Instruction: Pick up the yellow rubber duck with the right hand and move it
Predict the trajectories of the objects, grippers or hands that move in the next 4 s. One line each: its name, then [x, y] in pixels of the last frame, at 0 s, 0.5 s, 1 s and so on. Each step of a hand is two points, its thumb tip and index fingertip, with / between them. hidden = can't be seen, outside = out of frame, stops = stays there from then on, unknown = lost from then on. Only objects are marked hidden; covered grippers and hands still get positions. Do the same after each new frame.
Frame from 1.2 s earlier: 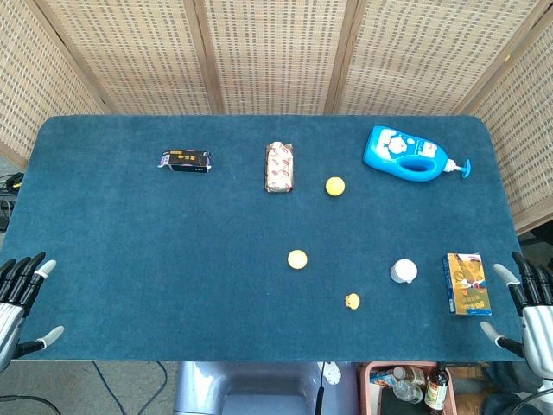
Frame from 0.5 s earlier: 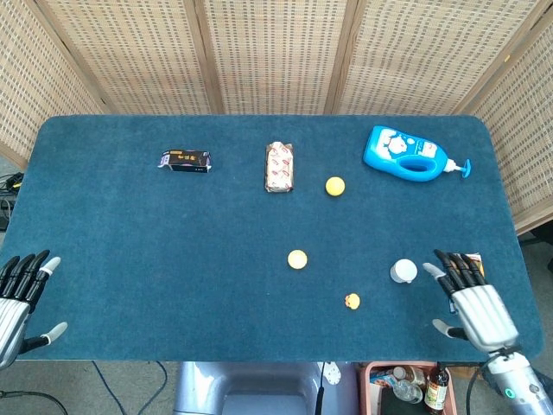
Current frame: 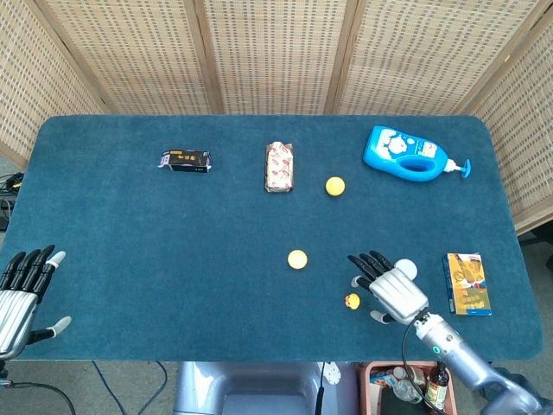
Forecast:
yellow rubber duck: [353, 301] [353, 301] [353, 301] [351, 301] [343, 287] [320, 266] [298, 259] stops
right robot hand: [372, 313]/[353, 285] [363, 312]/[348, 292] [359, 309]/[346, 294] [355, 307]/[344, 294] [346, 293]/[336, 280] [323, 272]/[313, 259] [302, 267]/[291, 252] [301, 266]/[286, 250] [305, 267]/[278, 234]

